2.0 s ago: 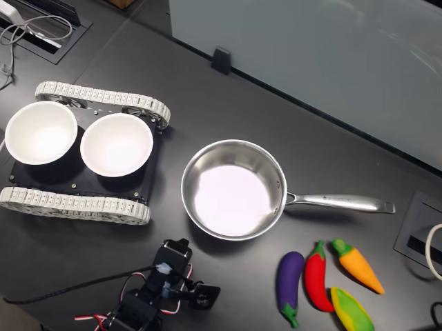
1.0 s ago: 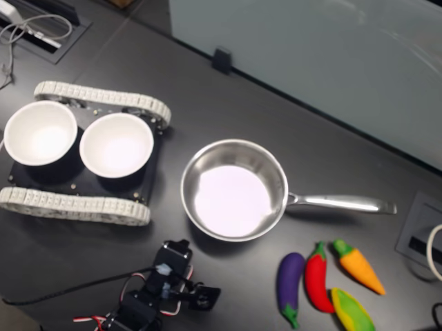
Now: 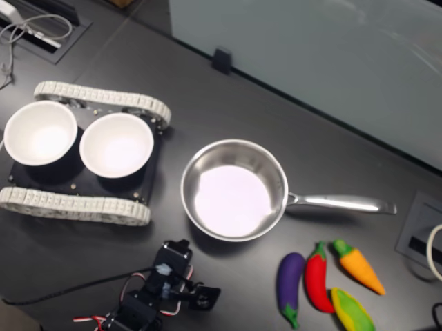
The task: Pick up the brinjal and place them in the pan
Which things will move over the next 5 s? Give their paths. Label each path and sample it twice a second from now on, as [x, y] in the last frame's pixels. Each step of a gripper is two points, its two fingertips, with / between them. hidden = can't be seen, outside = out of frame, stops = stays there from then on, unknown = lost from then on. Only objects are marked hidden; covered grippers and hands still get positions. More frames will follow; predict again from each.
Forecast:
robot's right gripper: [184, 241]/[184, 242] [183, 241]/[183, 242] [183, 241]/[183, 242] [182, 241]/[182, 242] [181, 241]/[180, 242] [194, 241]/[194, 241] [207, 244]/[207, 244] [227, 253]/[226, 253] [251, 255]/[250, 256] [284, 278]/[283, 278] [302, 285]/[297, 287]

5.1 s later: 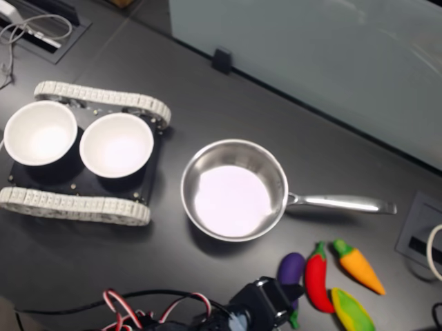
robot's right gripper: [307, 286]/[300, 288] [324, 280]/[300, 287] [338, 285]/[295, 298] [330, 284]/[284, 303] [330, 282]/[281, 307] [328, 271]/[276, 306] [317, 262]/[271, 301] [303, 252]/[264, 295] [315, 257]/[277, 301] [315, 261]/[278, 304] [311, 255]/[277, 297]

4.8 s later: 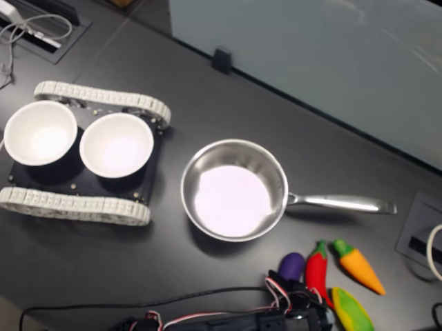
purple toy eggplant: [290, 287] [290, 287] [290, 287] [290, 287] [288, 286] [284, 284] [289, 284] [294, 285] [321, 274] [337, 257] [324, 223]
robot's right gripper: [314, 259]/[279, 301] [310, 253]/[279, 294] [291, 256]/[263, 293] [287, 258]/[263, 291] [283, 261]/[261, 291] [269, 275]/[256, 292] [260, 285]/[255, 292] [267, 282]/[261, 287] [301, 267]/[294, 272] [346, 254]/[338, 258] [341, 216]/[334, 220]

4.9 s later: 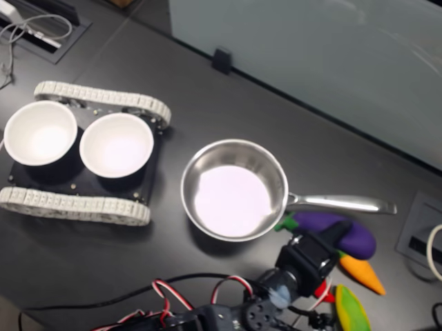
purple toy eggplant: [330, 232] [302, 190] [266, 169] [242, 161] [233, 167] [231, 175] [232, 178] [235, 177] [243, 185] [244, 188] [246, 183]
robot's right gripper: [343, 224]/[336, 227] [324, 186]/[318, 189] [288, 156]/[283, 161] [257, 148]/[253, 153] [250, 159]/[247, 164] [247, 170]/[243, 175] [245, 175]/[242, 180] [255, 163]/[243, 181] [248, 160]/[231, 188] [246, 147]/[221, 192] [235, 175]/[231, 182]

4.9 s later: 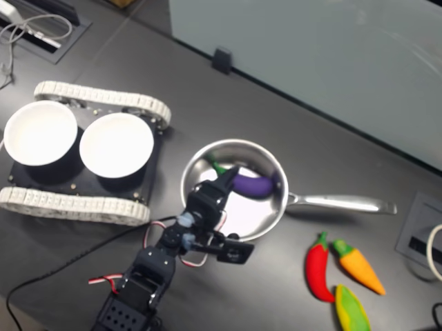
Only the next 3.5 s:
robot's right gripper: [241, 166]/[231, 183] [226, 184]/[225, 184] [207, 197]/[207, 198] [198, 215]/[198, 215] [191, 224]/[191, 225] [187, 239]/[187, 240] [187, 239]/[186, 240] [184, 237]/[183, 238]

